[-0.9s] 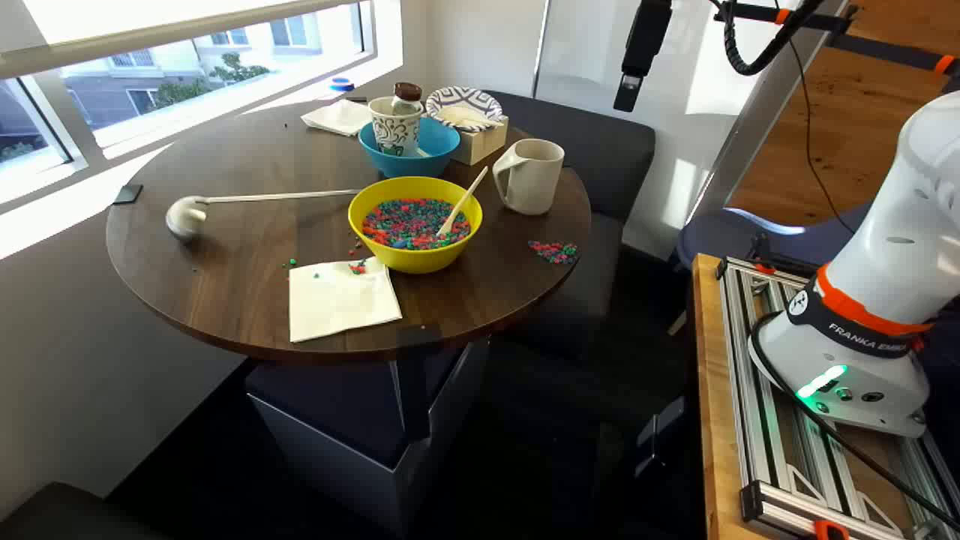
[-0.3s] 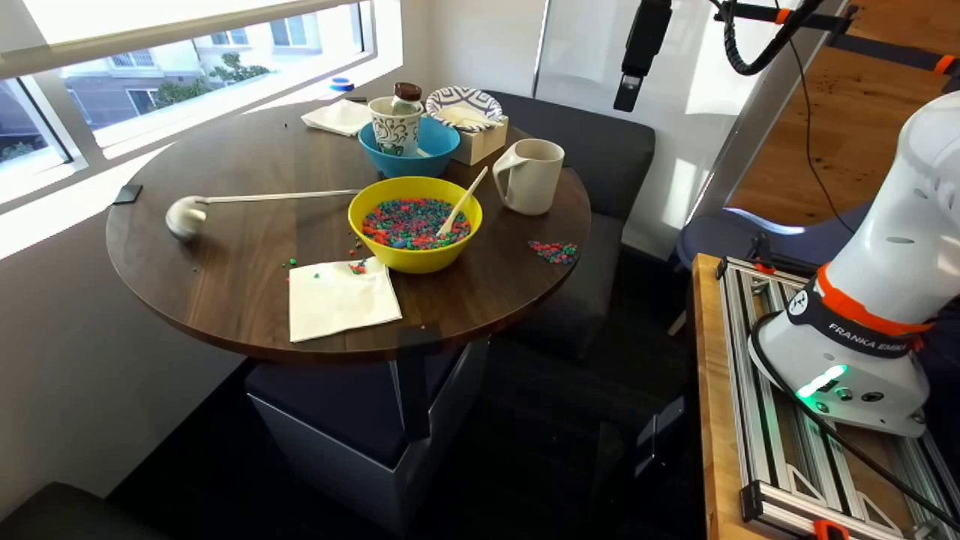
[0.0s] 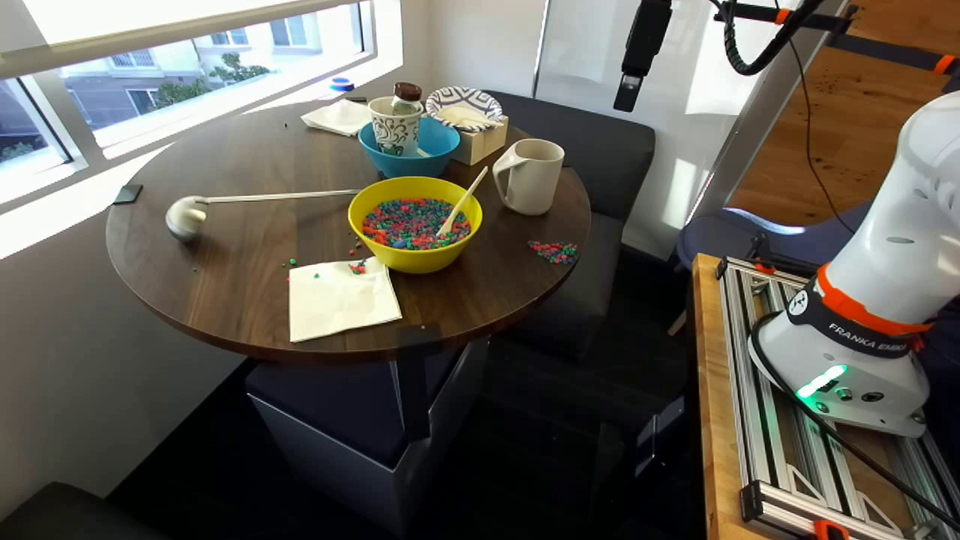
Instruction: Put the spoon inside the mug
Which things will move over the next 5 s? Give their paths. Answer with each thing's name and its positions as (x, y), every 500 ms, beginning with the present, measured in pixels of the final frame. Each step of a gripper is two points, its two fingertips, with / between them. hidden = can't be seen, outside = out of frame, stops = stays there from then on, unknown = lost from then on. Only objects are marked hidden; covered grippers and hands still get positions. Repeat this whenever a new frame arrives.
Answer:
gripper: (629, 90)/(623, 110) (629, 90)/(623, 110) (628, 90)/(622, 109) (593, 109)/(587, 101) (571, 131)/(553, 119) (525, 116)/(484, 94) (497, 134)/(448, 127) (495, 160)/(449, 163) (496, 170)/(451, 175) (487, 178)/(452, 181) (481, 161)/(459, 176)

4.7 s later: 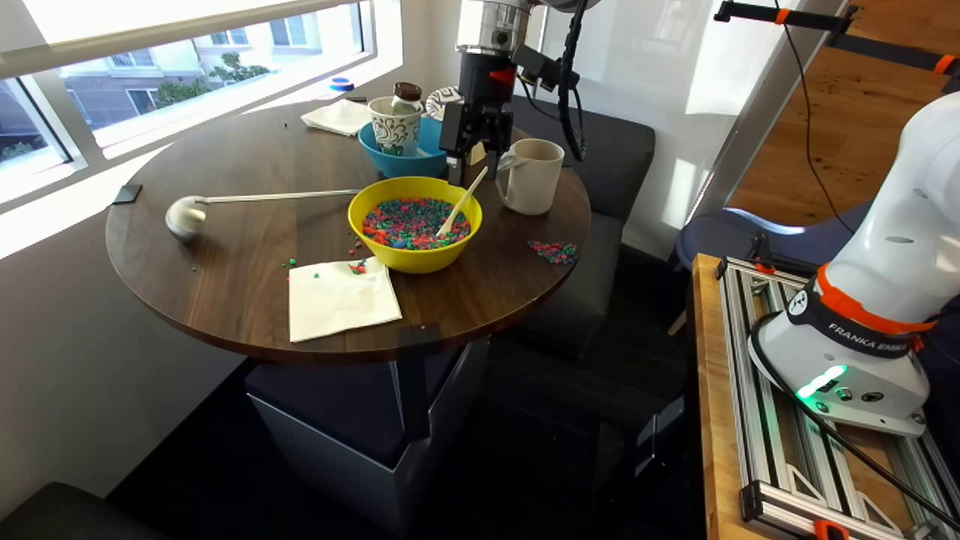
small cream spoon: (458, 210) (458, 210) (458, 210) (458, 210) (457, 210) (456, 210) (440, 195) (467, 168) (510, 138) (554, 107) (551, 125)
gripper: (488, 181)/(459, 187) (467, 134)/(452, 153) (458, 126)/(464, 156) (458, 157)/(483, 190) (469, 161)/(495, 192) (474, 179)/(490, 196) (478, 180)/(480, 182) (482, 138)/(483, 140) (523, 106)/(524, 108) (598, 87)/(599, 88) (612, 96)/(614, 97)

